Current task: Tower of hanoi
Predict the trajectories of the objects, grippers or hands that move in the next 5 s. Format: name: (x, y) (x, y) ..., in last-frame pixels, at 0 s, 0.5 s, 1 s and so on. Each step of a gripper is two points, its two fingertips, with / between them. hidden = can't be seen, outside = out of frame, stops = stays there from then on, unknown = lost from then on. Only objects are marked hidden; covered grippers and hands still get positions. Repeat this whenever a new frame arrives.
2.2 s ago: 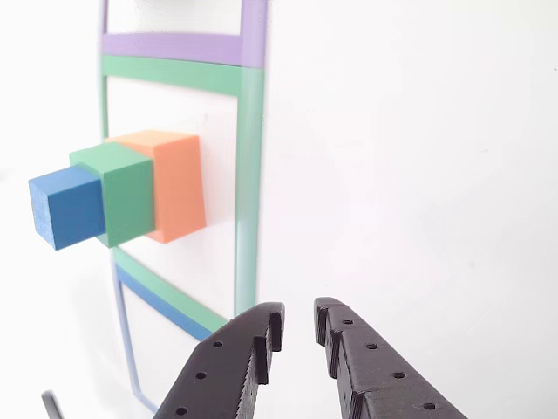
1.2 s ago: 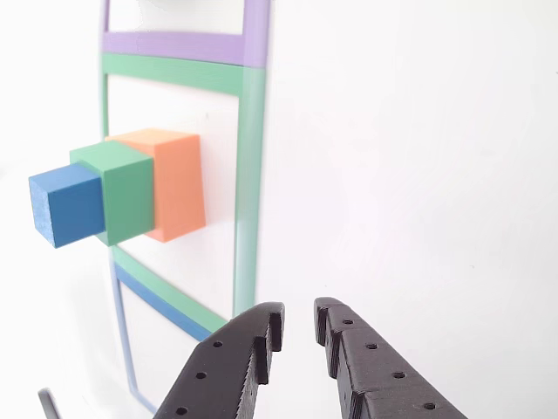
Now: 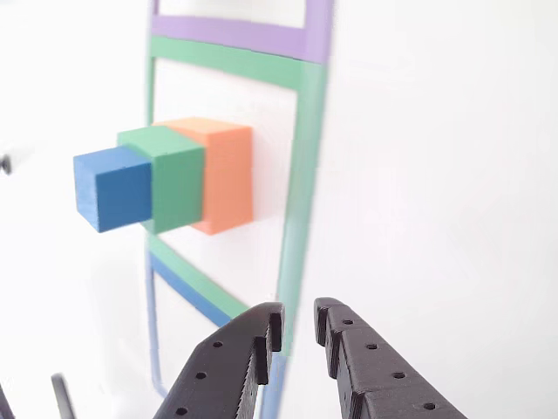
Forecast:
purple block: hidden hidden (346, 332) (303, 308) (232, 269) (168, 249) (145, 259) (131, 233) (126, 258) (139, 291) (153, 325)
small blue cube: (112, 189) (141, 263) (170, 338) hidden hidden hidden hidden hidden hidden hidden hidden
green block: (162, 179) (175, 264) (187, 348) (144, 371) (64, 353) (0, 339) hidden hidden hidden hidden hidden
black gripper: (280, 306)/(319, 301) (280, 306)/(319, 301) (280, 306)/(319, 301) (223, 308)/(319, 301) (128, 313)/(319, 301) (40, 320)/(319, 301) (4, 331)/(319, 301) stops

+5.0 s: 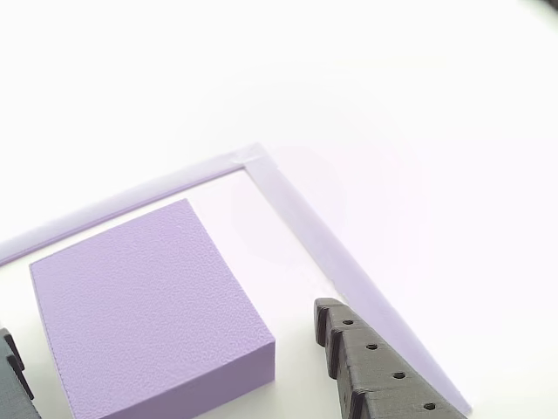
purple block: (153, 325) (185, 324) (217, 324) stops
small blue cube: hidden hidden hidden hidden hidden hidden hidden hidden (510, 310) (556, 361) hidden
green block: hidden hidden hidden hidden hidden hidden hidden hidden (487, 314) (537, 368) (556, 368)
black gripper: (4, 331)/(319, 301) (51, 319)/(319, 301) (99, 308)/(319, 301) stops

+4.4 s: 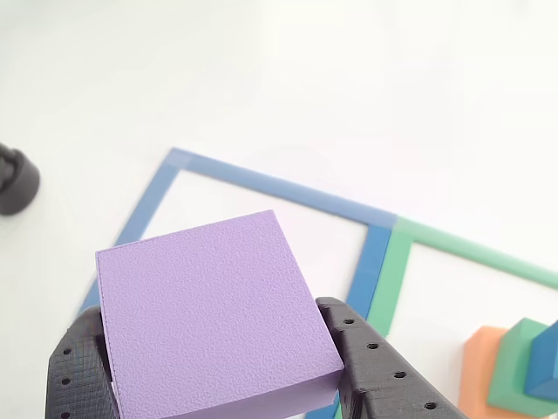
purple block: (217, 323) (217, 323) (217, 323) (216, 337) (202, 343) (180, 310) (151, 186) (83, 247) (15, 308) (1, 367) (0, 400)
small blue cube: (556, 361) hidden hidden hidden hidden (490, 358) (364, 198) (298, 234) (233, 270) (222, 325) (221, 347)
green block: (532, 368) (556, 368) hidden hidden hidden (465, 357) (353, 203) (293, 242) (233, 281) (223, 343) (221, 371)
black gripper: (99, 308)/(319, 301) (99, 308)/(319, 301) (99, 308)/(319, 301) (67, 314)/(319, 301) (83, 312)/(319, 301) (147, 304)/(319, 301) (235, 304)/(319, 301) (160, 308)/(319, 301) (85, 312)/(319, 301) (69, 313)/(319, 301) (69, 313)/(319, 301)

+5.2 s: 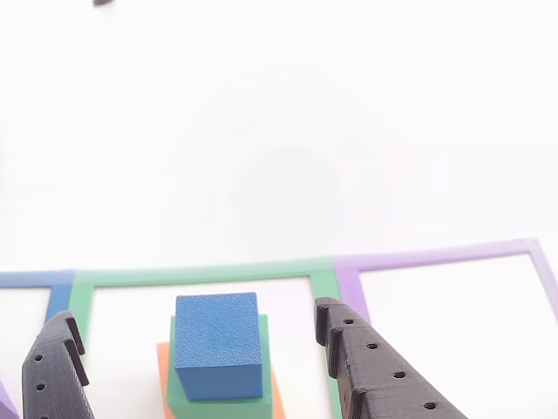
purple block: (0, 406) (0, 382) (0, 367) (0, 364) (0, 361) (29, 391) (118, 275) (193, 229) (263, 245) (279, 356) (268, 341)
small blue cube: (219, 346) (249, 333) (268, 322) (270, 316) (272, 310) stops
green block: (220, 371) (246, 360) (265, 352) (275, 350) (284, 347) (297, 391) (301, 271) (367, 249) (506, 313) (556, 417) hidden
black gripper: (69, 313)/(319, 301) (88, 310)/(319, 301) (120, 307)/(319, 301) (171, 304)/(320, 301) (221, 301)/(321, 301) stops

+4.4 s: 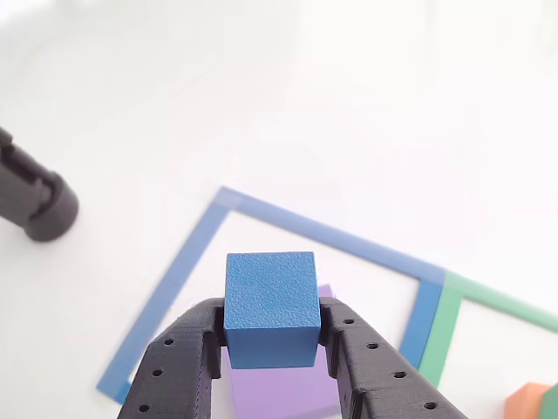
purple block: (281, 360) (270, 344) (259, 328) (229, 340) (200, 352) (144, 321) (83, 278) (25, 279) (0, 342) hidden hidden
small blue cube: (272, 310) (272, 310) (272, 310) (236, 331) (201, 352) (140, 321) (73, 277) (17, 260) hidden hidden hidden
green block: (556, 417) hidden hidden hidden (484, 404) (405, 344) (307, 269) (235, 247) (214, 316) (200, 331) (216, 332)
black gripper: (221, 301)/(321, 301) (221, 301)/(321, 301) (221, 301)/(321, 301) (198, 301)/(320, 301) (175, 301)/(319, 301) (141, 304)/(319, 301) (104, 308)/(319, 301) (55, 316)/(319, 301) (13, 328)/(319, 301) (20, 326)/(319, 301) (59, 317)/(319, 301)

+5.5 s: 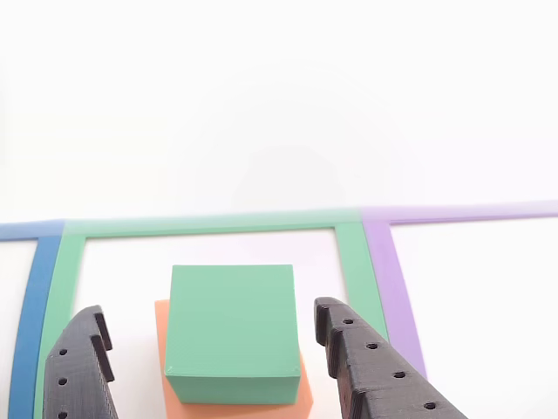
purple block: hidden (0, 360) (0, 360) (6, 348) (38, 290) (59, 253) hidden hidden hidden hidden hidden
small blue cube: hidden hidden hidden hidden (45, 263) (52, 252) hidden hidden hidden hidden hidden
green block: (233, 333) (246, 333) (254, 333) stops
black gripper: (98, 308)/(319, 301) (154, 303)/(319, 301) (186, 301)/(320, 301) (186, 301)/(320, 301) (186, 301)/(320, 301) (186, 301)/(320, 301) (186, 301)/(320, 301) (186, 301)/(320, 301) (186, 301)/(320, 301) (186, 301)/(320, 301) (146, 303)/(319, 301)

